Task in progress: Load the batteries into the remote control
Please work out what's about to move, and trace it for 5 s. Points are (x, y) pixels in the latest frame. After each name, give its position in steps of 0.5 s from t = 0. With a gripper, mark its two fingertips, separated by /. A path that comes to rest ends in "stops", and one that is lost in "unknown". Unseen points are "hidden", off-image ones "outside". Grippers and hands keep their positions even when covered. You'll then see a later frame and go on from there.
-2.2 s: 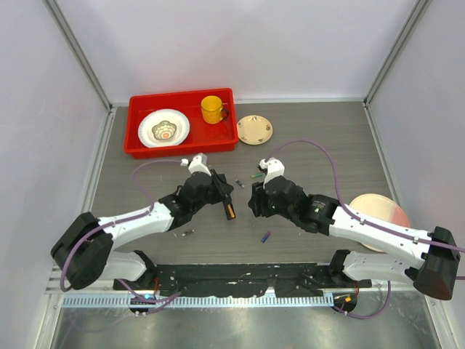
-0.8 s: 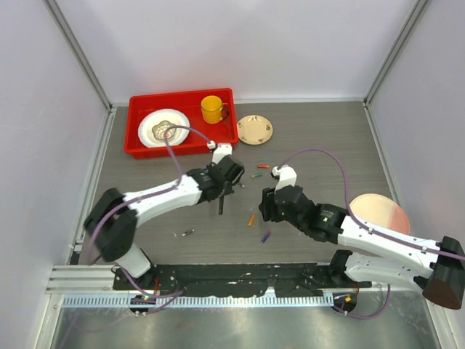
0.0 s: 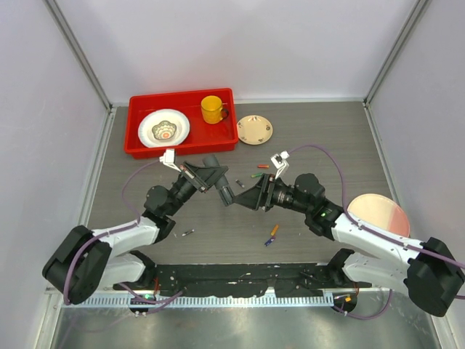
black remote control: (219, 180) (226, 184) (226, 184) (230, 183) (230, 185) (230, 187) (230, 187) (220, 190) (215, 197) stops
orange battery: (275, 230) (280, 233) (286, 236) (291, 239) (296, 241) (298, 243) (302, 246) (306, 248) stops
blue and purple battery: (270, 241) (274, 246) (277, 249) (275, 247) (275, 247) (275, 247) (275, 247) (275, 247) (275, 247) hidden hidden
robot's left gripper: (226, 167)/(226, 166) (234, 172)/(234, 171) (237, 173)/(236, 171) (236, 178)/(236, 178) (239, 181)/(238, 181) (239, 183)/(239, 183) (236, 182)/(236, 182) (225, 185)/(226, 185) (221, 193)/(221, 192) stops
robot's right gripper: (233, 199)/(240, 197) (231, 204)/(235, 203) (231, 204)/(232, 203) (236, 203)/(237, 202) (239, 205)/(239, 205) (239, 206)/(240, 206) (243, 198)/(249, 195) (266, 228)/(280, 223) (261, 242)/(282, 234) (264, 250)/(283, 242) (265, 250)/(280, 244)

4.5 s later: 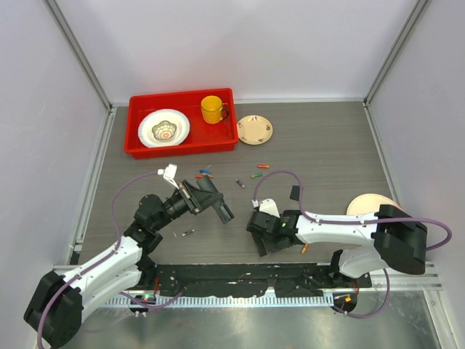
black remote control: (215, 199) (216, 200) (216, 201) (216, 201) (215, 202) (212, 202) (204, 199) (196, 196) (195, 198) (194, 200) (193, 202)
blue and purple battery: hidden hidden (274, 262) (272, 262) (269, 263) (264, 258) (263, 233) (262, 209) (258, 205) (253, 202) (248, 200)
robot's left gripper: (221, 194)/(221, 194) (221, 195)/(222, 195) (221, 195)/(222, 195) (221, 195)/(222, 195) (220, 197)/(221, 196) (220, 197)/(220, 197) (217, 195)/(218, 195) (200, 189)/(201, 189) (194, 189)/(195, 188) (196, 194)/(197, 193) (197, 196)/(198, 195)
robot's right gripper: (264, 250)/(283, 242) (266, 250)/(280, 244) (270, 247)/(277, 245) (266, 250)/(279, 247) (264, 262)/(277, 261) (262, 261)/(264, 261) (262, 234)/(264, 235) (264, 206)/(265, 208) (256, 201)/(257, 202) (253, 203)/(255, 207) (249, 194)/(261, 204)

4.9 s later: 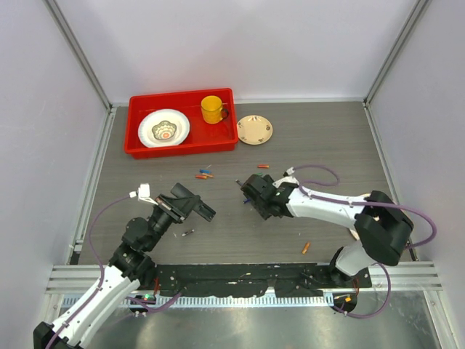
black remote control: (193, 202) (194, 203) (195, 204) (195, 204) (195, 203) (196, 203) (196, 203) (200, 204) (209, 198) (213, 190) (216, 190)
blue and purple battery: (248, 200) hidden hidden hidden hidden hidden (249, 204) (252, 206) (242, 205) (231, 206) (229, 205)
robot's left gripper: (197, 196)/(198, 195) (198, 197)/(199, 196) (199, 198)/(200, 198) (199, 198)/(200, 197) (199, 198)/(201, 197) (199, 197)/(200, 196) (200, 197)/(201, 196) (204, 199)/(205, 199) (214, 194)/(215, 193) (218, 184)/(219, 183) (222, 184)/(222, 184)
robot's right gripper: (249, 195)/(260, 208) (246, 198)/(257, 191) (238, 198)/(246, 186) (241, 196)/(247, 186) (243, 205)/(249, 195) (245, 203)/(249, 197) (244, 203)/(247, 200) (251, 206)/(252, 206) (242, 198)/(243, 198) (230, 206)/(230, 206) (225, 199)/(225, 198)

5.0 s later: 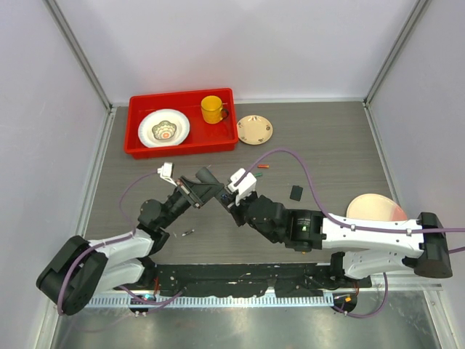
robot's right gripper: (225, 199)/(225, 199) (226, 200)/(227, 199) (226, 200)/(226, 199) (224, 201)/(225, 201) (222, 204)/(226, 200) (222, 203)/(226, 200) (223, 202)/(229, 197) (221, 201)/(234, 191) (234, 185)/(254, 177) (226, 193)/(238, 188) (222, 198)/(231, 194)

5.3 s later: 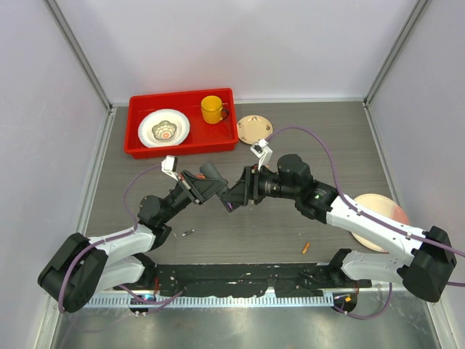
robot's right gripper: (222, 198)/(230, 194) (223, 198)/(230, 195) (224, 198)/(228, 195) (224, 197)/(227, 196) (224, 198)/(227, 196) (225, 201)/(228, 199) (227, 204)/(229, 203) (226, 205)/(228, 204) (227, 205)/(229, 203) (226, 204)/(232, 201) (229, 200)/(237, 196)

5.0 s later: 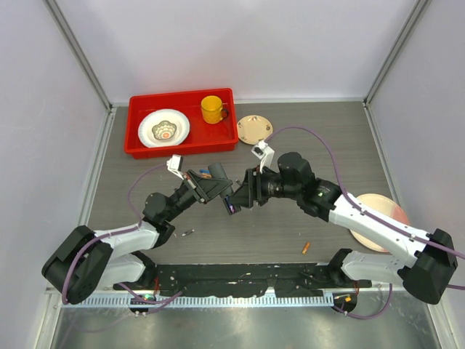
black remote control: (225, 189) (224, 188) (224, 188) (223, 187) (222, 189) (220, 193) (218, 198) (216, 204) (215, 209) stops
blue and purple battery: (230, 206) (230, 205) (230, 205) (229, 203) (227, 205) (225, 210) (222, 215) (220, 221) (218, 226) stops
robot's left gripper: (231, 181)/(231, 181) (231, 181)/(231, 181) (231, 180)/(230, 180) (230, 179)/(230, 179) (229, 178)/(229, 178) (227, 175)/(227, 175) (223, 191)/(224, 191) (219, 200)/(219, 200) (222, 204)/(223, 204) stops
robot's right gripper: (229, 200)/(237, 196) (231, 197)/(238, 194) (232, 199)/(238, 196) (231, 199)/(237, 196) (228, 199)/(235, 195) (237, 192)/(246, 187) (260, 191)/(272, 189) (252, 181)/(268, 177) (252, 179)/(268, 175) (251, 176)/(266, 173) (253, 175)/(264, 173)

